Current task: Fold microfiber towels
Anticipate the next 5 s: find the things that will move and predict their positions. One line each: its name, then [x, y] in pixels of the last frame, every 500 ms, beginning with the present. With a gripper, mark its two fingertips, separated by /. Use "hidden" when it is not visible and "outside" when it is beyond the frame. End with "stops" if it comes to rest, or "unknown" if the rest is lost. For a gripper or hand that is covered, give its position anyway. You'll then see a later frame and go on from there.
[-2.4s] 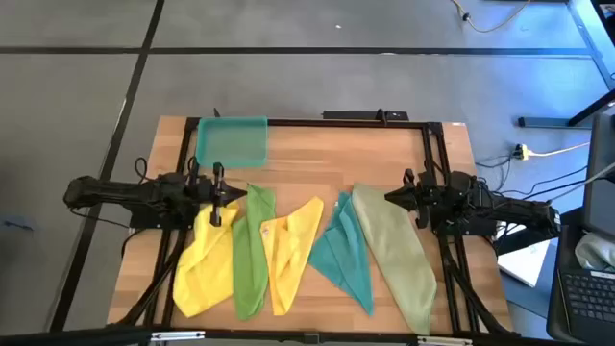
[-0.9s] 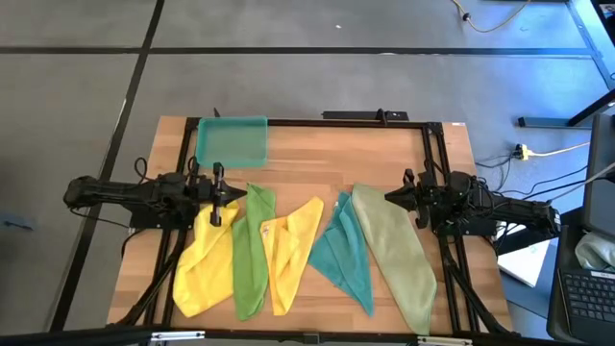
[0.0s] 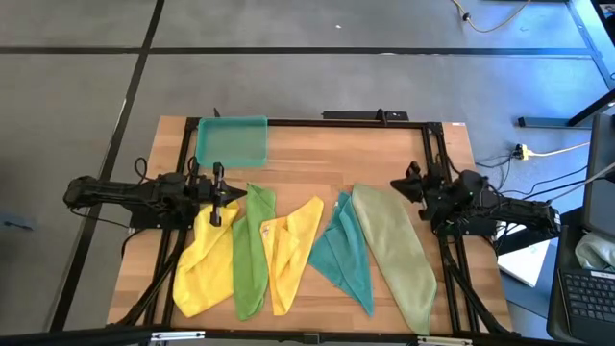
robot's left gripper: [248, 194]/[248, 194] [248, 194]/[248, 194] [245, 188]/[245, 188] [219, 148]/[219, 148] [266, 136]/[266, 136] [274, 131]/[274, 131] [282, 148]/[282, 148] [307, 207]/[307, 207] [319, 217]/[319, 217] [318, 194]/[318, 194] [312, 198]/[312, 198]
robot's right gripper: [391, 184]/[390, 182] [398, 173]/[397, 170] [366, 180]/[367, 179] [337, 165]/[338, 165] [344, 197]/[345, 196] [323, 155]/[323, 155] [349, 182]/[350, 180] [380, 199]/[381, 197] [379, 194]/[380, 192] [376, 189]/[380, 180] [363, 209]/[368, 201]

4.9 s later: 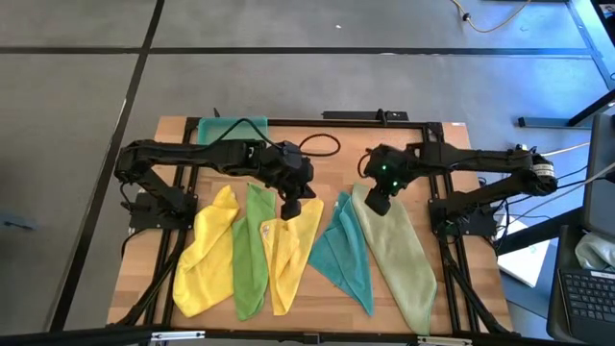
pale green microfiber towel: [397, 253] [397, 253] [397, 253] [397, 253] [397, 253] [397, 253] [397, 253] [397, 253] [397, 253] [392, 245] [368, 209]
robot's left gripper: [314, 197]/[314, 197] [309, 199]/[309, 199] [285, 201]/[285, 201] [272, 189]/[272, 189] [265, 190]/[265, 190] [266, 186]/[266, 186] [267, 191]/[267, 191] [267, 195]/[267, 195] [266, 196]/[266, 196] [267, 193]/[267, 193] [288, 172]/[288, 172]
robot's right gripper: [365, 205]/[370, 197] [360, 216]/[366, 208] [364, 220]/[373, 214] [346, 231]/[354, 226] [362, 222]/[370, 215] [369, 202]/[376, 195] [358, 179]/[363, 173] [359, 195]/[360, 186] [360, 194]/[360, 191] [356, 185]/[356, 185] [338, 150]/[338, 150]

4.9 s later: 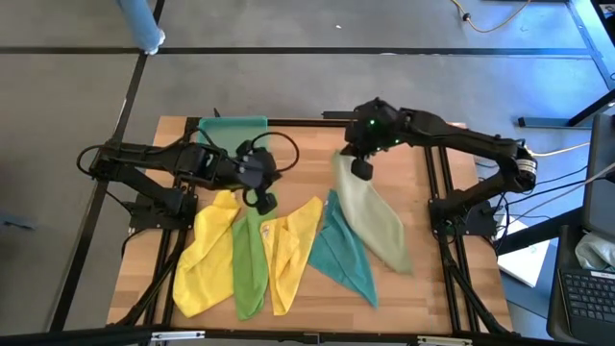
pale green microfiber towel: [371, 212] [357, 194] [342, 175] [332, 162] [330, 159] [328, 155] [330, 154] [335, 156] [328, 163] [326, 166] [324, 169]
robot's left gripper: [282, 176]/[282, 176] [289, 155]/[289, 155] [302, 139]/[302, 139] [320, 119]/[321, 127] [322, 113]/[325, 124] [338, 146]/[337, 156] [332, 155]/[333, 164] [322, 106]/[326, 117] [318, 110]/[322, 113] [315, 118]/[320, 121] [320, 123]/[325, 125]
robot's right gripper: [340, 154]/[340, 154] [333, 136]/[333, 136] [331, 121]/[331, 121] [331, 112]/[331, 111] [328, 117]/[328, 116] [329, 105]/[329, 104] [333, 95]/[333, 95] [341, 110]/[341, 109] [330, 121]/[331, 121] [322, 127]/[322, 126] [321, 126]/[321, 126]

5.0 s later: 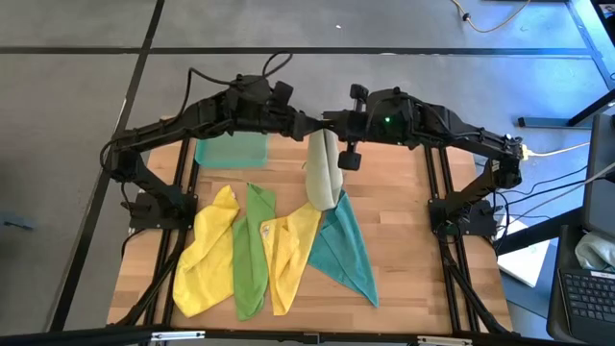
pale green microfiber towel: [324, 169] [323, 171] [323, 175] [313, 189] [293, 211] [282, 228] [273, 241] [275, 237] [274, 228] [272, 217] [262, 205]
robot's left gripper: [320, 123]/[325, 125] [322, 128]/[323, 130] [321, 129]/[321, 129] [302, 160]/[302, 160] [269, 179]/[269, 179] [249, 204]/[249, 204] [255, 206]/[255, 206] [250, 198]/[250, 198] [250, 182]/[250, 182] [241, 168]/[241, 168] [230, 155]/[230, 155]
robot's right gripper: [321, 126]/[321, 126] [322, 127]/[322, 126] [325, 135]/[325, 129] [321, 164]/[319, 155] [303, 175]/[301, 165] [274, 192]/[270, 182] [252, 199]/[246, 189] [268, 214]/[258, 208] [261, 217]/[255, 209] [265, 218]/[260, 208] [268, 217]/[265, 209]

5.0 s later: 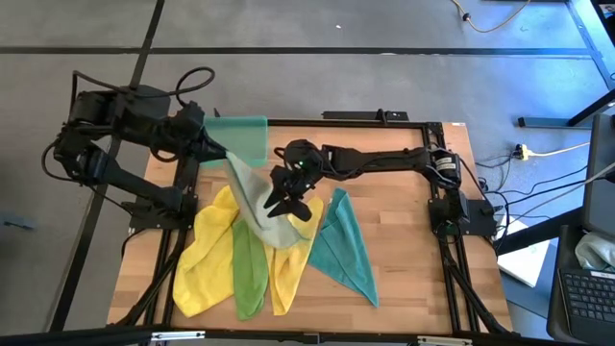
pale green microfiber towel: [262, 205] [260, 203] [261, 201] [263, 199] [264, 197] [269, 192] [292, 171] [312, 156] [321, 166] [330, 176] [327, 173]
robot's left gripper: [230, 155]/[230, 155] [231, 153]/[231, 153] [233, 148]/[233, 148] [234, 147]/[234, 147] [237, 144]/[237, 144] [236, 141]/[236, 141] [247, 122]/[247, 122] [277, 114]/[277, 114] [281, 118]/[281, 118] [273, 156]/[273, 156] [269, 133]/[269, 133]
robot's right gripper: [268, 217]/[265, 209] [283, 229]/[279, 219] [271, 231]/[268, 215] [268, 232]/[268, 215] [269, 231]/[270, 219] [272, 214]/[272, 212] [315, 162]/[315, 161] [373, 108]/[373, 108] [398, 103]/[398, 102] [394, 139]/[394, 138] [391, 142]/[392, 142]

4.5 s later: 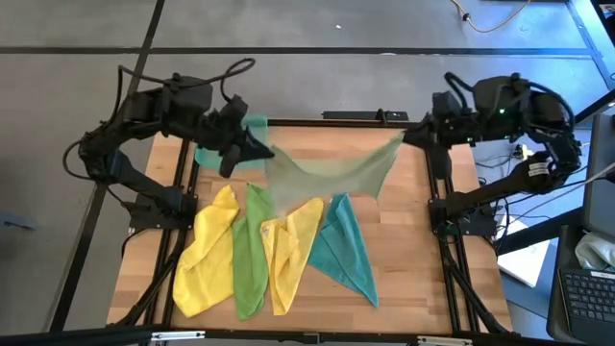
pale green microfiber towel: [330, 176] [327, 173] [325, 171] [323, 168] [322, 182] [322, 196] [322, 193] [322, 184] [322, 183] [322, 189] [322, 196]
robot's left gripper: [273, 156]/[273, 156] [269, 133]/[269, 133] [275, 137]/[275, 137] [275, 121]/[275, 121] [277, 152]/[277, 152] [274, 189]/[274, 189] [273, 200]/[273, 200] [280, 166]/[280, 166] [273, 139]/[273, 139] [275, 174]/[275, 174] [270, 200]/[270, 200]
robot's right gripper: [394, 139]/[394, 138] [391, 142]/[392, 142] [379, 131]/[380, 130] [379, 121]/[380, 120] [376, 161]/[376, 160] [373, 189]/[373, 188] [373, 201]/[373, 200] [368, 152]/[368, 151] [371, 138]/[371, 137] [367, 176]/[367, 175] [372, 198]/[372, 197]

